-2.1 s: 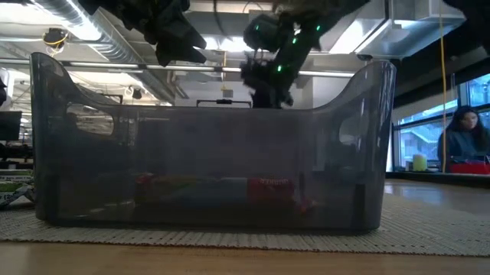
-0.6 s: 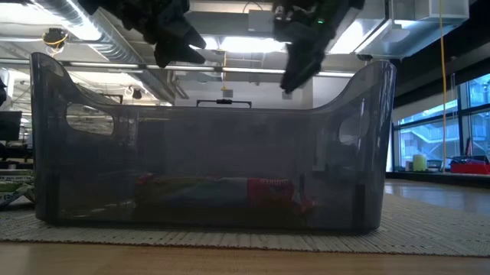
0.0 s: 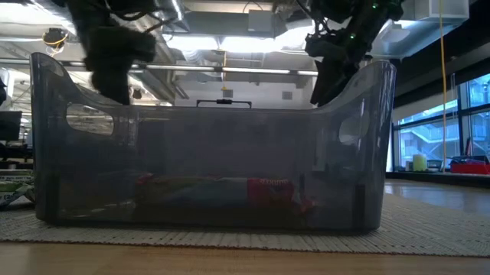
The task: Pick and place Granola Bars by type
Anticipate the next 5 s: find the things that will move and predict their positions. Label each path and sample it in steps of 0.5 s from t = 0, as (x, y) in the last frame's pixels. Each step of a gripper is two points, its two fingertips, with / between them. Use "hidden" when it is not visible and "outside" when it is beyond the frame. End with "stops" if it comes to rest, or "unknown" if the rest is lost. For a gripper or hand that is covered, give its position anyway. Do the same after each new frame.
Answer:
blue and white granola bar: (17, 176) (17, 176) (17, 176) (17, 176) (17, 176) (14, 167) (100, 120) (200, 62) (228, 90) hidden hidden
robot's left gripper: (125, 116)/(127, 110) (67, 140)/(72, 139) (19, 159)/(23, 163) outside outside (22, 176)/(26, 177) (137, 112)/(143, 103) (213, 53)/(215, 42) (247, 99)/(249, 94) (246, 148)/(247, 146) (246, 148)/(247, 146)
robot's right gripper: (312, 104)/(319, 108) (305, 100)/(312, 105) (304, 99)/(311, 104) (300, 97)/(307, 102) (299, 96)/(306, 101) (299, 96)/(306, 101) (299, 96)/(306, 101) (299, 96)/(305, 100) (302, 98)/(309, 103) (302, 97)/(309, 103) (300, 84)/(308, 97)

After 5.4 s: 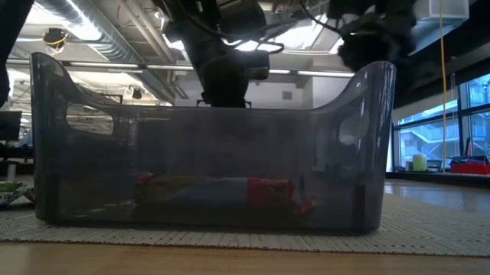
silvery wrapped granola bar: hidden hidden hidden hidden hidden hidden hidden hidden (445, 109) (309, 57) (255, 93)
robot's left gripper: (247, 142)/(249, 138) (254, 112)/(255, 104) (254, 111)/(255, 104) (254, 111)/(255, 103) (255, 111)/(257, 103) (264, 105)/(267, 96) (264, 105)/(267, 96) (264, 105)/(267, 96) (252, 87)/(253, 76) (212, 43)/(210, 25) (177, 50)/(172, 29)
robot's right gripper: (377, 97)/(395, 109) outside outside outside outside outside outside outside (439, 110)/(434, 117) (283, 24)/(286, 32) (235, 86)/(238, 90)

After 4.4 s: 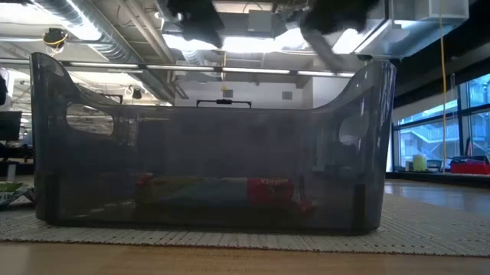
silvery wrapped granola bar: (322, 49) (256, 92) (253, 98) (250, 105) (247, 112) hidden hidden hidden hidden hidden hidden
robot's left gripper: (222, 46)/(221, 29) (182, 48)/(177, 28) (171, 57)/(168, 42) (166, 57)/(165, 42) (165, 52)/(163, 34) (165, 53)/(169, 37) (162, 51)/(168, 34) (132, 29)/outside (80, 66)/(67, 39) outside outside
robot's right gripper: (302, 31)/(305, 39) (237, 70)/(240, 74) (228, 85)/(231, 89) (235, 96)/(240, 96) (242, 109)/(246, 110) (241, 130)/(244, 129) (243, 134)/(247, 133) (241, 130)/(248, 129) (222, 69)/(230, 74) (229, 12)/(236, 30) outside

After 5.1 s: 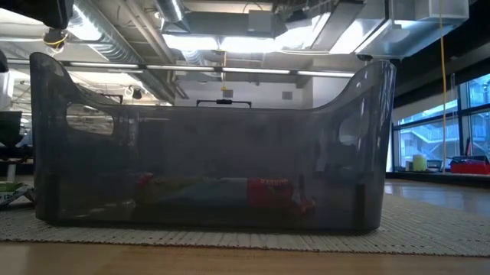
red and green Quaker granola bar: (11, 194) (9, 194) (8, 194) (8, 194) (6, 192) (20, 138) (87, 40) (195, 9) (212, 94) (206, 121) (204, 146)
robot's left gripper: outside outside outside outside outside outside (110, 18)/outside (232, 2)/outside (226, 118)/(229, 106) (222, 134)/(224, 124) (215, 117)/(210, 90)

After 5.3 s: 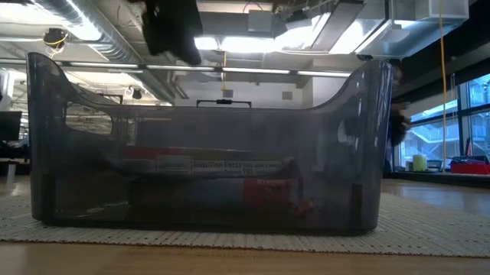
translucent gray plastic bin: (207, 159) (207, 159) (207, 159) (207, 159) (207, 159) (207, 159) (207, 159) (207, 159) (207, 159) (215, 159) (228, 160)
red and blue Quaker granola bar: (220, 193) (220, 193) (220, 193) (220, 193) (220, 193) (220, 193) (220, 193) (220, 193) (220, 193) (226, 193) (235, 194)
red and green Quaker granola bar: (203, 163) (203, 163) (203, 163) (203, 163) (203, 163) (203, 163) (203, 163) (203, 163) (203, 163) (209, 164) (218, 164)
woven beige placemat: (234, 219) (234, 219) (234, 219) (234, 219) (234, 219) (234, 219) (234, 219) (234, 219) (234, 219) (239, 219) (246, 220)
robot's left gripper: (199, 64)/(199, 37) (189, 28)/(198, 9) (139, 72)/(157, 66) (123, 118)/(145, 118) (129, 132)/(150, 133) (119, 87)/(138, 85) (115, 87)/(132, 78) (139, 137)/(157, 121) (141, 157)/(160, 145) (128, 163)/(148, 153) (117, 187)/(139, 179)
robot's right gripper: outside outside outside/(360, 27) (373, 26)/(366, 46) (376, 35)/(368, 55) (380, 37)/(371, 56) (384, 37)/(372, 56) (381, 39)/(370, 56) (368, 47)/(363, 63) (362, 52)/(360, 66) (362, 52)/(360, 66)

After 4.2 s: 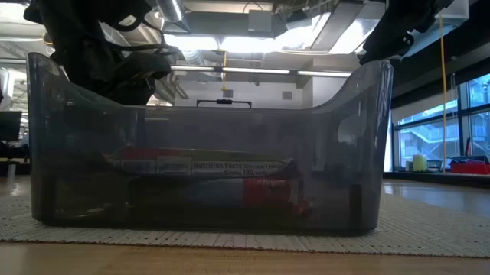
translucent gray plastic bin: (207, 159) (220, 159) (233, 160) (240, 160) (245, 160) (250, 160) stops
red and blue Quaker granola bar: (220, 193) (230, 194) (239, 194) (245, 194) (249, 194) stops
red and green Quaker granola bar: (203, 163) (213, 164) (222, 164) (229, 164) (233, 164) stops
red-tipped light blue granola bar: hidden hidden hidden hidden hidden (118, 159) (133, 94) (158, 12) (196, 7) (234, 53) (239, 99)
woven beige placemat: (234, 219) (241, 220) (248, 220) (253, 220) (256, 221) stops
robot's left gripper: (124, 163)/(144, 154) (121, 173)/(143, 164) (114, 190)/(137, 183) (126, 188)/(149, 179) (121, 190)/(135, 185) (128, 173)/(137, 168) (149, 98)/(156, 90) outside outside (264, 50)/(267, 33) (246, 125)/(247, 112)

